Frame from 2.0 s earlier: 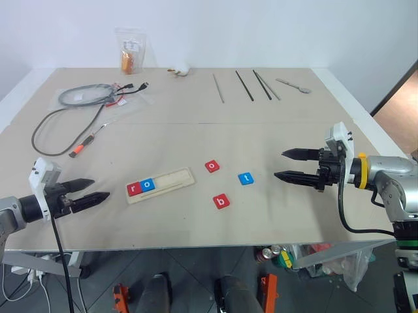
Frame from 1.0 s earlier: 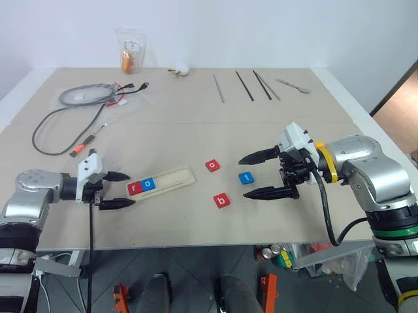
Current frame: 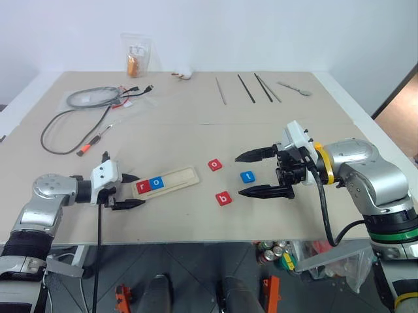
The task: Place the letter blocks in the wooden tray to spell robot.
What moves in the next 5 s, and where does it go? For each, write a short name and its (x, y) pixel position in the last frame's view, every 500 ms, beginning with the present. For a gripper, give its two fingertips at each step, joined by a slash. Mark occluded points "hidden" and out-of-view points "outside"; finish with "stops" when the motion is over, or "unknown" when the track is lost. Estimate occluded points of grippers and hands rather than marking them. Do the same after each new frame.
wooden tray: (165, 183) (168, 181) (164, 191) stops
red letter b block: (223, 198) (221, 200) (221, 200) (220, 200) (219, 199) (218, 199) (218, 199) (218, 199) (216, 198) (216, 195) (206, 172)
left gripper: (140, 179)/(146, 202) (142, 173)/(144, 197) (141, 181)/(139, 205) (144, 179)/(140, 204) (142, 174)/(138, 201) (140, 170)/(136, 198) (144, 176)/(143, 203) (142, 177)/(145, 204) (139, 177)/(143, 203) (136, 177)/(140, 202) (130, 179)/(135, 203)
right gripper: (234, 160)/(238, 192) (238, 155)/(241, 188) (242, 155)/(243, 188) (239, 162)/(241, 194) (235, 170)/(237, 200) (231, 177)/(234, 207) (220, 185)/(224, 214) (218, 187)/(220, 211) (217, 189)/(218, 205) (217, 188)/(218, 201) (210, 164)/(210, 179)

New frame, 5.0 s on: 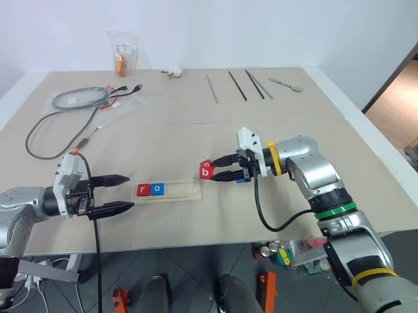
red letter b block: (206, 172) (176, 185) (174, 188) (171, 188) (170, 188) stops
left gripper: (130, 179)/(135, 203) (129, 184)/(134, 209) (130, 186)/(136, 212) (131, 188)/(137, 214) (132, 189)/(138, 214) (137, 188)/(142, 214) (148, 185)/(152, 212) stops
right gripper: (210, 164)/(210, 179) (179, 176)/(180, 190) (176, 178)/(177, 193) (173, 176)/(174, 194) (175, 170)/(175, 192) (194, 154)/(192, 179) (228, 151)/(221, 172) (216, 153)/(211, 174) (206, 153)/(201, 175) stops

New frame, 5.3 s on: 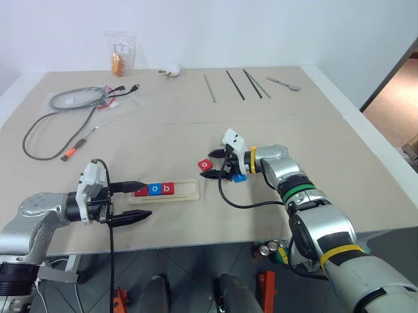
left gripper: (148, 185)/(153, 212) (148, 184)/(154, 211) (148, 184)/(154, 211) (148, 185)/(154, 212) (148, 185)/(154, 212) (148, 185)/(154, 212) (148, 185)/(154, 213) (149, 185)/(155, 213) (149, 186)/(156, 213) (151, 182)/(158, 208) (153, 176)/(159, 201)
right gripper: (208, 155)/(199, 174) (208, 155)/(200, 174) (211, 153)/(202, 173) (208, 154)/(200, 174) (206, 154)/(198, 175) (207, 153)/(198, 173) (208, 153)/(200, 172) (209, 152)/(200, 172) (208, 149)/(198, 170) (208, 153)/(202, 165) (211, 154)/(204, 164)

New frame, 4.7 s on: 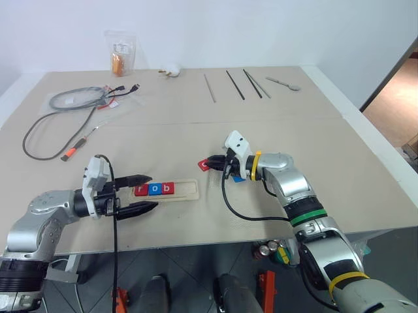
red letter o block: (205, 165) (205, 165) (205, 165) (205, 165) (205, 165) (201, 166) (211, 175) (222, 187) (231, 188) (224, 186) (214, 191)
left gripper: (152, 178)/(159, 203) (153, 175)/(159, 200) (153, 175)/(159, 200) (153, 175)/(159, 201) (153, 177)/(159, 202) (153, 177)/(159, 202) (160, 176)/(165, 201) (168, 173)/(173, 199) (179, 166)/(181, 190) (189, 166)/(189, 190) (187, 166)/(188, 190)
right gripper: (207, 158)/(204, 163) (213, 151)/(203, 165) (212, 153)/(201, 171) (208, 153)/(197, 172) (208, 159)/(197, 176) (206, 161)/(200, 171) (217, 171)/(210, 181) (229, 184)/(221, 194) (238, 185)/(230, 195) (231, 183)/(223, 193) (221, 185)/(208, 200)

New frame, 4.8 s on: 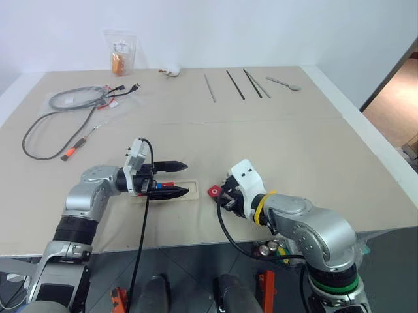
left gripper: (189, 166)/(189, 190) (184, 166)/(187, 190) (172, 171)/(175, 196) (160, 176)/(164, 202) (156, 178)/(161, 204) (156, 176)/(161, 202) (160, 174)/(165, 200) stops
right gripper: (222, 188)/(214, 198) (220, 182)/(199, 203) (218, 176)/(207, 199) (215, 171)/(215, 195) (212, 176)/(213, 201) (210, 179)/(210, 205) (212, 178)/(209, 201) (213, 177)/(209, 195) (215, 172)/(211, 190) (216, 170)/(210, 194) (214, 174)/(208, 197)

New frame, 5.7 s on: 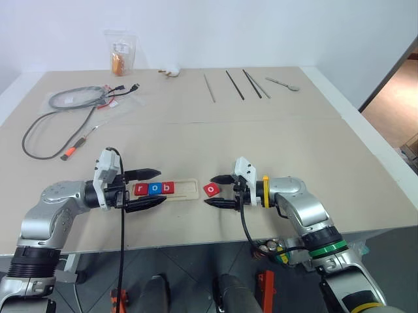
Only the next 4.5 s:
red letter o block: (211, 190) (205, 183) (197, 174) (188, 176) (192, 182) (189, 180) (183, 185) (179, 187) stops
left gripper: (161, 172)/(167, 197) (157, 170)/(162, 195) (151, 168)/(157, 194) (147, 165)/(153, 191) (158, 165)/(162, 191) (152, 170)/(156, 195) (152, 171)/(156, 197) (153, 172)/(157, 198) (154, 171)/(158, 197) (154, 170)/(160, 195)
right gripper: (210, 180)/(204, 200) (204, 175)/(199, 190) (197, 166)/(191, 181) (190, 170)/(181, 181) (194, 176)/(184, 187) (192, 174)/(181, 185) (186, 178)/(176, 189) (184, 175)/(173, 188) (191, 167)/(180, 180) (199, 160)/(187, 172)

